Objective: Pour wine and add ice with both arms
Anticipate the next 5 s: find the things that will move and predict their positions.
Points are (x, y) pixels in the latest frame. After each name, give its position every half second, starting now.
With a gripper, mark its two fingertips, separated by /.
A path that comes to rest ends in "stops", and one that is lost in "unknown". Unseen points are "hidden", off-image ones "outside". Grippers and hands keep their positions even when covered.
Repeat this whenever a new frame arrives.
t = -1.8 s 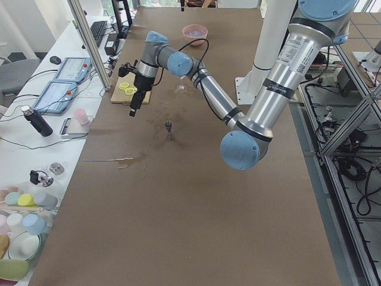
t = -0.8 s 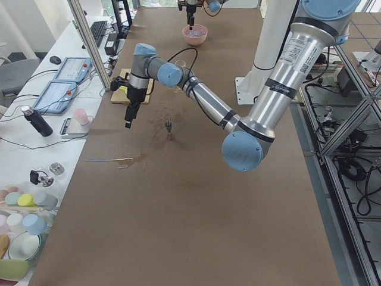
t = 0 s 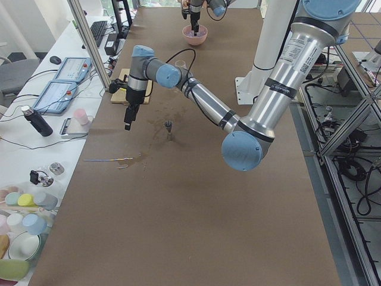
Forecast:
ice cube: (195, 35) (195, 34) (193, 32) (188, 27) (184, 26) (182, 32) (181, 41) (181, 50) (180, 58) (180, 58) (180, 67)
robot's left gripper: (128, 130)/(133, 122) (127, 130)/(132, 121) (127, 131)/(132, 122) (125, 132)/(131, 123) (119, 140)/(128, 129) (123, 154)/(134, 140) (126, 165)/(135, 149) (128, 169)/(136, 152) stops
robot's right gripper: (195, 37)/(192, 31) (195, 37)/(193, 33) (193, 35)/(193, 34) (189, 27)/(188, 26) (182, 25)/(182, 23) (182, 33)/(182, 32) (180, 41)/(180, 40) (177, 53)/(177, 53) (180, 59)/(180, 58) (180, 59)/(180, 59) (179, 57)/(180, 55)

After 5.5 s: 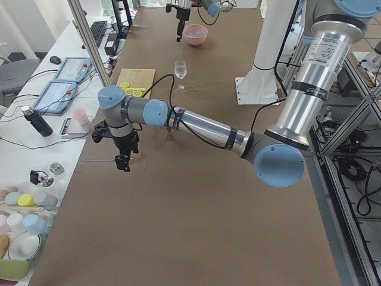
robot's left gripper: (128, 171)/(136, 154) (127, 171)/(135, 154) (128, 174)/(136, 156) (133, 187)/(141, 168) (146, 207)/(153, 187) (151, 216)/(158, 194) stops
robot's right gripper: (178, 44)/(179, 41) (177, 28)/(178, 23) (182, 19)/(181, 13) (183, 14)/(182, 8) (183, 14)/(182, 8) (181, 11)/(182, 6) stops

